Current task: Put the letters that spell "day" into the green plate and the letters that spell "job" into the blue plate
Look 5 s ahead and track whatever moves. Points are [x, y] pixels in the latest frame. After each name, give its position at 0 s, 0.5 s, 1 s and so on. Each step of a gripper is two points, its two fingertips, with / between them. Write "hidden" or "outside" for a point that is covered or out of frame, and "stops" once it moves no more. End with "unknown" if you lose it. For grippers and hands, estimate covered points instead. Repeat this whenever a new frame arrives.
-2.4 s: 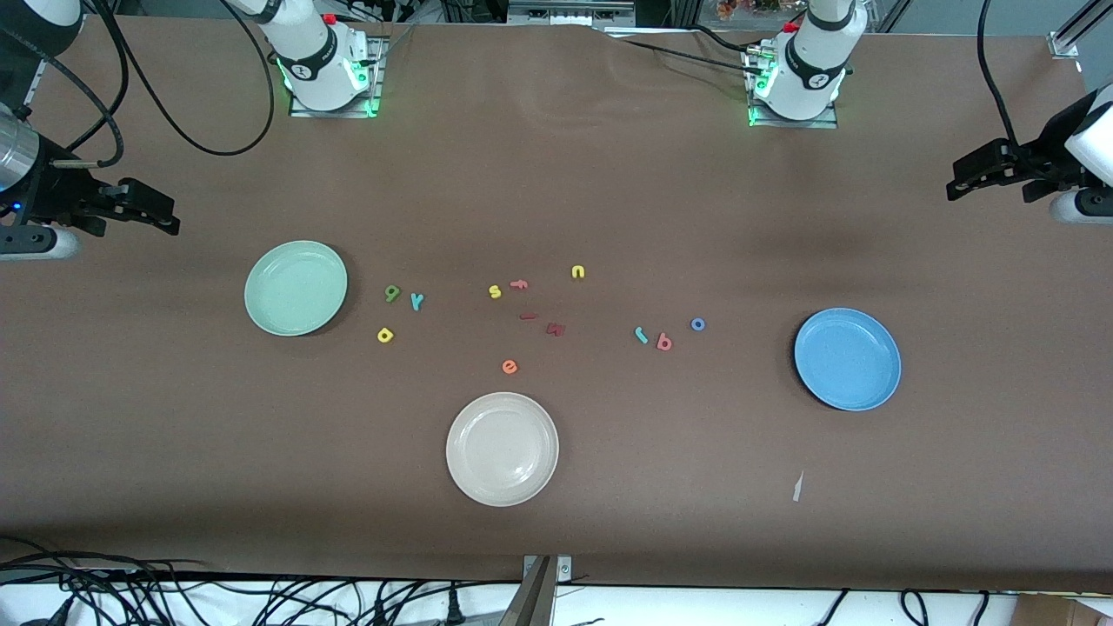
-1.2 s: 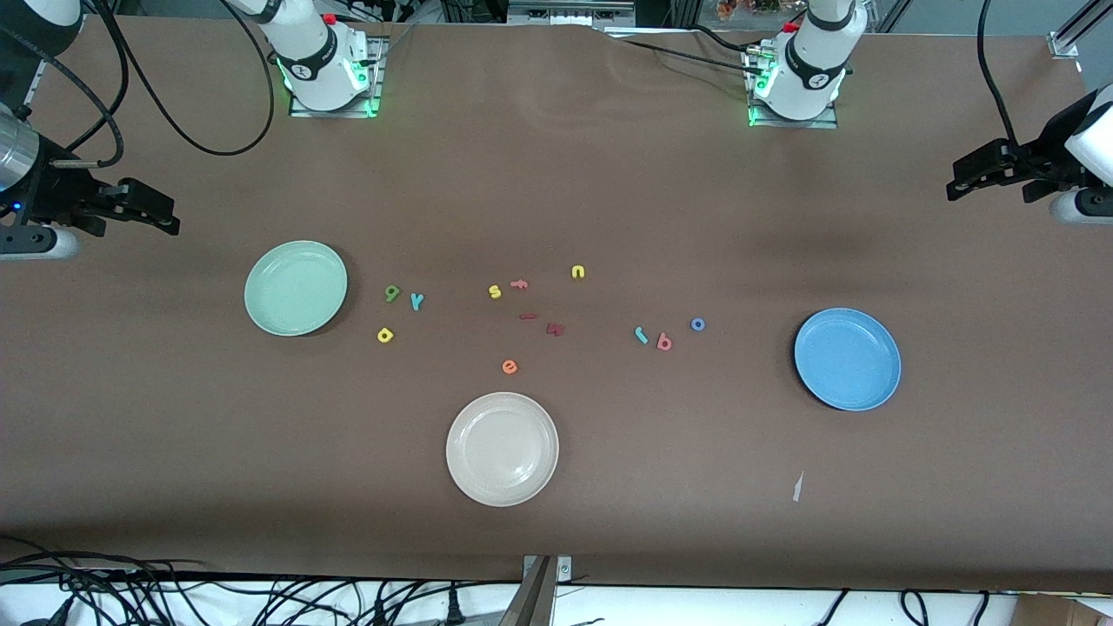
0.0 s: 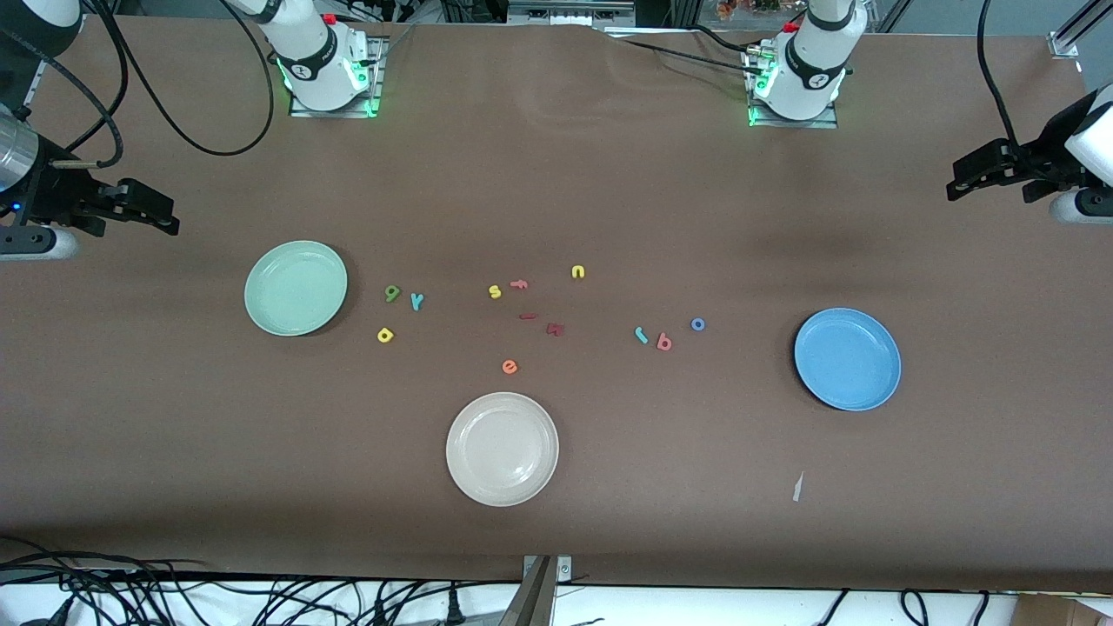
robot's right gripper: [107, 231]/[174, 229] [108, 231]/[175, 230] [116, 236]/[182, 235] [161, 252]/[226, 247] [219, 275]/[280, 267] [265, 284]/[322, 275] [299, 293]/[351, 284] [339, 287]/[388, 280] [360, 288]/[406, 281] [380, 286]/[424, 279] [397, 288]/[434, 281]

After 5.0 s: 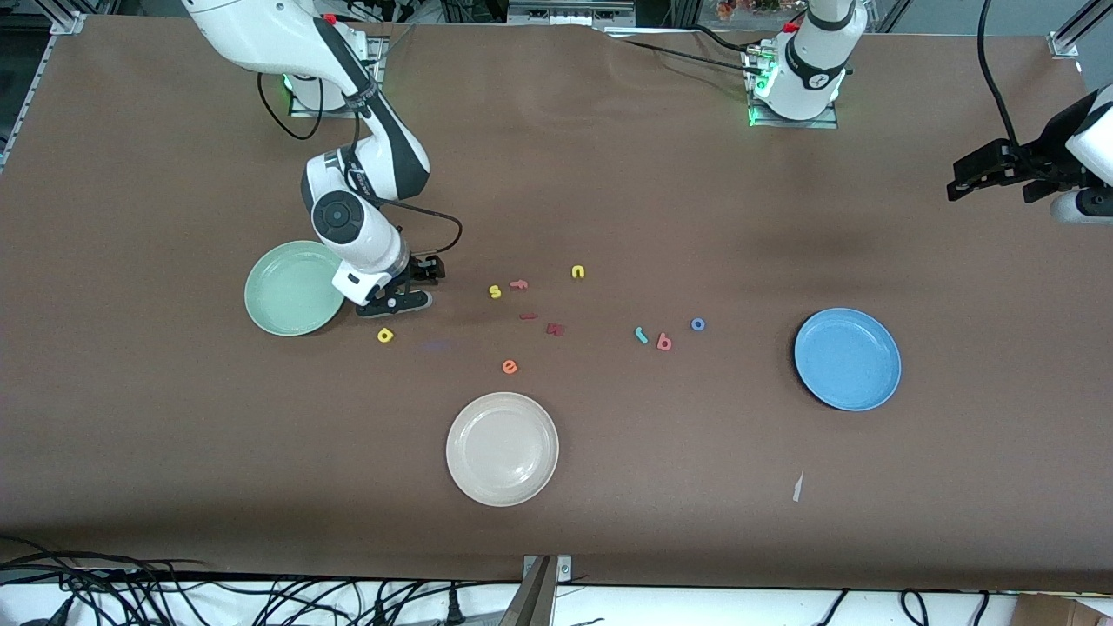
robot's left gripper: [952, 192]/[1022, 194] [952, 192]/[1022, 194] [937, 196]/[1006, 200] [868, 255]/[929, 263] [769, 305]/[822, 317] [707, 320]/[755, 331] [678, 316]/[721, 328] [680, 318]/[720, 328] [691, 323]/[712, 328] [694, 324]/[707, 327] [719, 339]/[733, 342]
robot's right gripper: [397, 288]/[434, 281] [406, 293]/[433, 287] [409, 294]/[431, 287] [414, 294]/[426, 290] [416, 294]/[424, 291] [418, 294]/[425, 291] [410, 291]/[431, 285] [407, 288]/[433, 290] [413, 285]/[438, 291] [404, 292]/[429, 300] [409, 300]/[434, 310]

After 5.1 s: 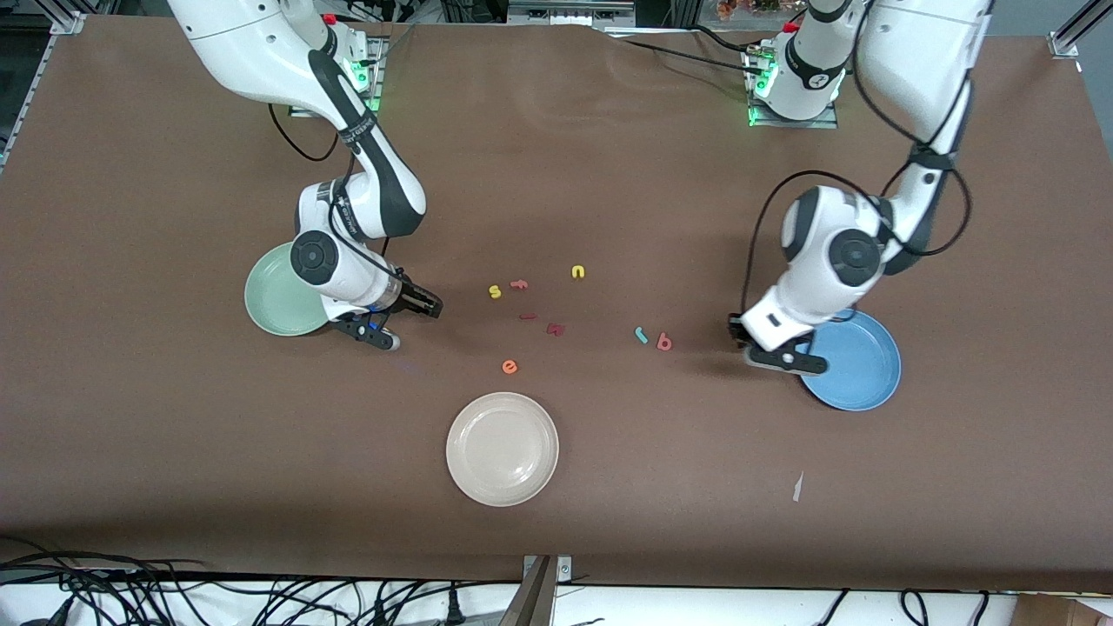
red letter b: [663, 343] [663, 343] [663, 343] [663, 343] hidden hidden hidden hidden hidden hidden [830, 336]
robot's left gripper: [740, 342]/[754, 345] [821, 342]/[835, 346] [806, 337]/[837, 346] [764, 332]/[801, 344] [670, 333]/[707, 341] [659, 339]/[695, 345] [651, 338]/[687, 344] [662, 344]/[682, 347] [671, 350]/[685, 351] [768, 357]/[782, 359] [825, 325]/[840, 329]
robot's right gripper: [410, 301]/[435, 311] [408, 299]/[434, 310] [406, 299]/[430, 311] [407, 300]/[430, 311] [412, 300]/[433, 310] [420, 303]/[432, 309] [421, 303]/[431, 308] [420, 304]/[430, 309] [373, 301]/[385, 305] [294, 294]/[307, 295] [288, 289]/[315, 289]

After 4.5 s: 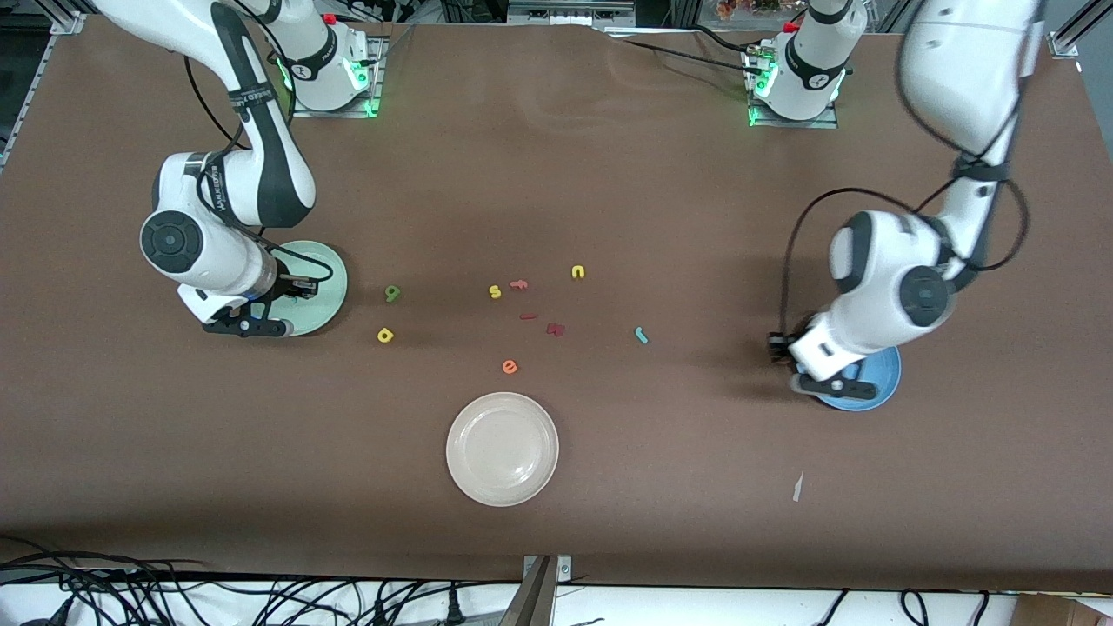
robot's left gripper: [771, 356]/[785, 358] [826, 325]/[841, 329] [819, 327]/[849, 337] [699, 326]/[728, 332] [638, 333]/[667, 333] [619, 330]/[647, 330] [629, 333]/[645, 333] [641, 339]/[648, 339] [718, 360]/[725, 360] [829, 342]/[836, 345] [854, 336]/[869, 343]
robot's right gripper: [294, 294]/[306, 295] [287, 289]/[315, 289] [299, 282]/[344, 286] [348, 273]/[392, 280] [366, 287]/[406, 296] [379, 289]/[414, 298] [385, 293]/[409, 299] [384, 294]/[408, 300] [385, 295]/[405, 300] [387, 296]/[401, 299] [380, 298]/[393, 301]

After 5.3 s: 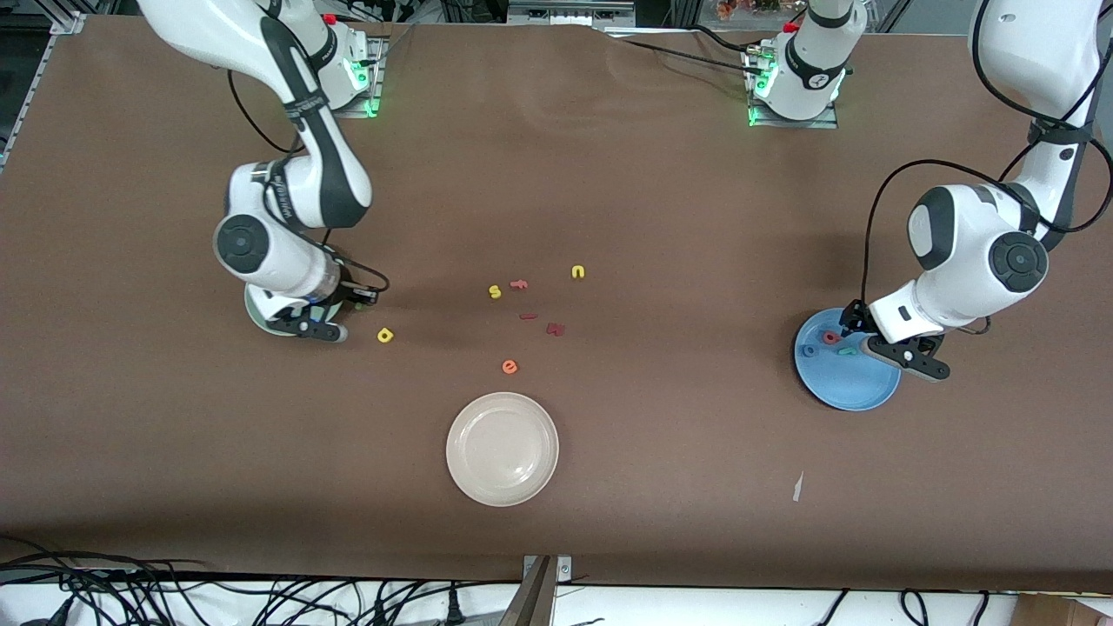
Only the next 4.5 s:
robot's left gripper: [846, 333]/[880, 347] [868, 306]/[918, 324] [935, 249]/[996, 266] [1015, 168]/[1088, 174] [929, 172]/[999, 158] [934, 199]/[1002, 183] [956, 198]/[1028, 192] stops
robot's right gripper: [353, 298]/[367, 301] [303, 294]/[317, 295] [290, 292]/[321, 294] [276, 300]/[323, 301] [312, 309]/[361, 312] [343, 317]/[389, 324] [351, 330]/[396, 337] [369, 329]/[411, 336] [369, 333]/[404, 339] [374, 335]/[399, 339]

